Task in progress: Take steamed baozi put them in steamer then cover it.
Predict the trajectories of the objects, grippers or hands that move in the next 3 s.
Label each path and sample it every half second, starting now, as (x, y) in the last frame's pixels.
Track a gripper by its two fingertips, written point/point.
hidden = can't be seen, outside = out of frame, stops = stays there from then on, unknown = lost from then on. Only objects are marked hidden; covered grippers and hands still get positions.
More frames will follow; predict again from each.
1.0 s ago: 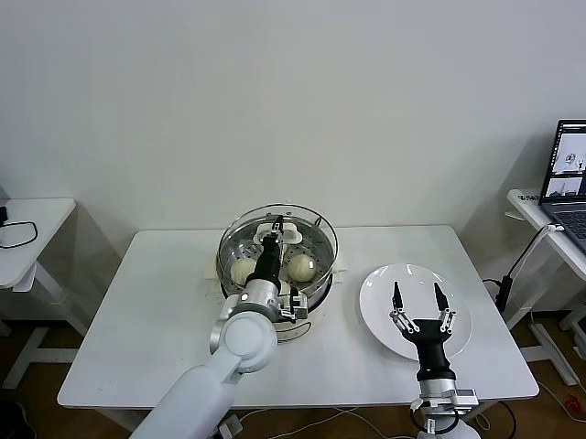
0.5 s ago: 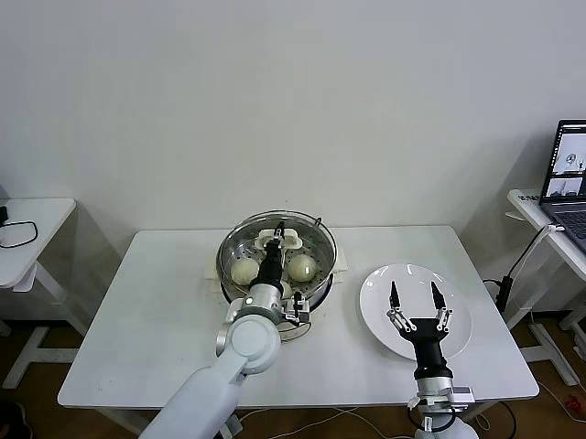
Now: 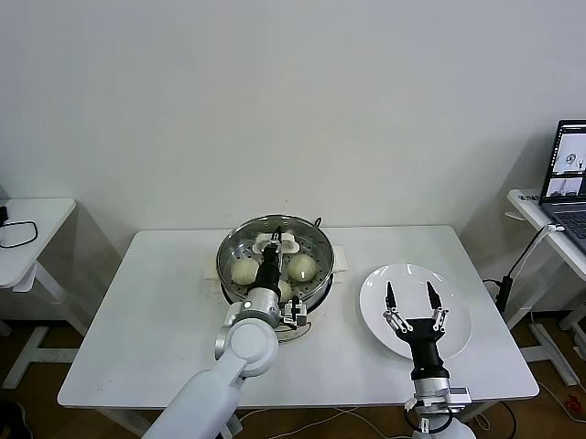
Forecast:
robot's left gripper: (280, 224)/(280, 228) (281, 226)/(281, 230) (279, 226)/(279, 233) (268, 224)/(272, 248) (227, 220)/(261, 244) (178, 247)/(222, 259) (164, 269)/(207, 277)

